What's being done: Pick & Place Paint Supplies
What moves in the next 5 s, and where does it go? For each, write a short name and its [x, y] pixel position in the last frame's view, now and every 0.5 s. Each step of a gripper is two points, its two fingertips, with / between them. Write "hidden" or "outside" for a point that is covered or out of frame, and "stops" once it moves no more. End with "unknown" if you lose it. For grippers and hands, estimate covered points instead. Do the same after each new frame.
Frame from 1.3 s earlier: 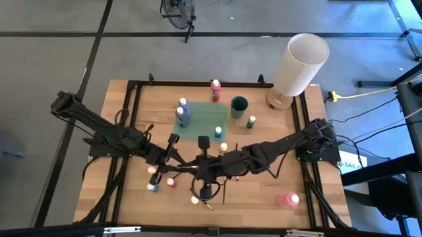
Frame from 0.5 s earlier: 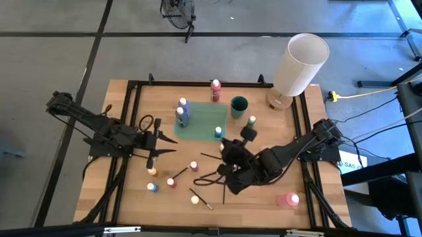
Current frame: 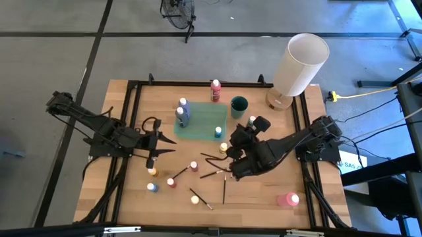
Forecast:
black paintbrush: hidden hidden hidden [240, 119] [239, 109] stops
robot's left gripper: [176, 144]/[175, 150] [176, 142]/[176, 148] [176, 142]/[175, 148] [176, 142]/[176, 148] [176, 142]/[176, 148] [181, 137]/[182, 143] [182, 138]/[182, 143] [182, 136]/[182, 141] [182, 137]/[182, 142] [183, 134]/[183, 142] [181, 124]/[182, 133]
robot's right gripper: [238, 125]/[239, 124] [259, 119]/[260, 118] [251, 139]/[252, 139] [241, 115]/[241, 115] [241, 101]/[241, 101] [240, 97]/[240, 97] [240, 97]/[241, 96] [235, 102]/[240, 96] [227, 112]/[233, 101] [229, 123]/[233, 109] [228, 126]/[232, 112]

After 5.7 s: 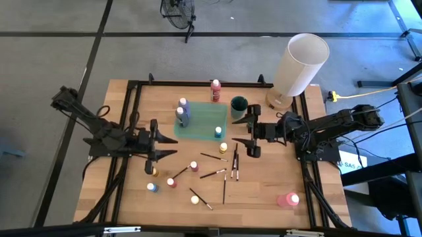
robot's left gripper: [178, 142]/[178, 150] [162, 145]/[162, 152] [162, 165]/[164, 169] [167, 168]/[167, 170] [168, 158]/[170, 164] [166, 159]/[169, 167] [156, 153]/[160, 157] [154, 150]/[157, 153] [156, 151]/[158, 156] [154, 150]/[157, 158] [146, 153]/[153, 158]
robot's right gripper: [231, 138]/[232, 124] [231, 138]/[232, 123] [231, 139]/[231, 124] [231, 141]/[230, 126] [230, 142]/[228, 128] [229, 143]/[228, 128] stops

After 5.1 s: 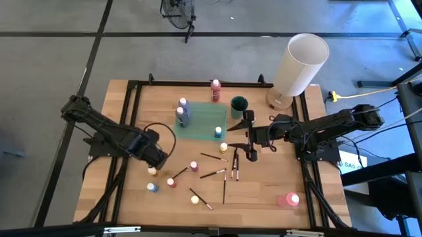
robot's left gripper: [144, 154]/[152, 158] [142, 163]/[149, 166] [145, 165]/[151, 171] [146, 168]/[152, 173] [148, 166]/[154, 172] [146, 167]/[152, 173] [147, 167]/[153, 172] [146, 169]/[153, 171] [143, 165]/[150, 168] [149, 163]/[157, 167] [144, 163]/[153, 167]

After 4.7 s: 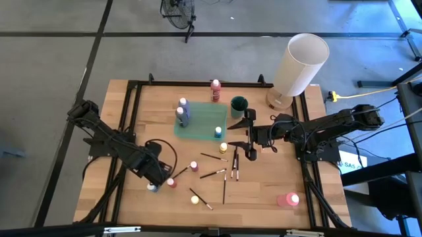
robot's left gripper: [149, 163]/[158, 168] [145, 163]/[154, 168] [145, 166]/[153, 171] [149, 166]/[157, 171] [148, 169]/[156, 173] [150, 169]/[157, 174] [151, 169]/[156, 172] [149, 159]/[154, 164] [161, 132]/[166, 137] [173, 118]/[177, 123] [181, 121]/[183, 126]
robot's right gripper: [227, 143]/[227, 129] [227, 143]/[227, 129] [227, 143]/[227, 129] [227, 143]/[227, 129] [227, 143]/[227, 129] [227, 143]/[227, 129] [227, 143]/[227, 129] [228, 144]/[227, 130] [228, 147]/[227, 132] [229, 153]/[227, 138] [229, 152]/[227, 138]

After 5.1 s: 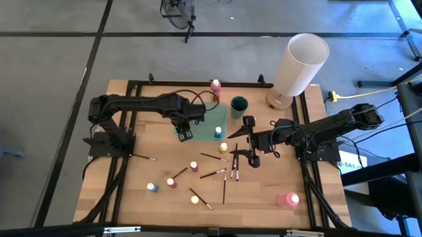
robot's left gripper: [181, 121]/[183, 126] [177, 122]/[181, 126] [179, 126]/[183, 130] [179, 129]/[184, 133] [180, 130]/[185, 135] [180, 130]/[186, 136] [174, 129]/[180, 135] [154, 141]/[159, 147] [161, 151]/[162, 160] [157, 158]/[157, 165] [154, 157]/[154, 163]

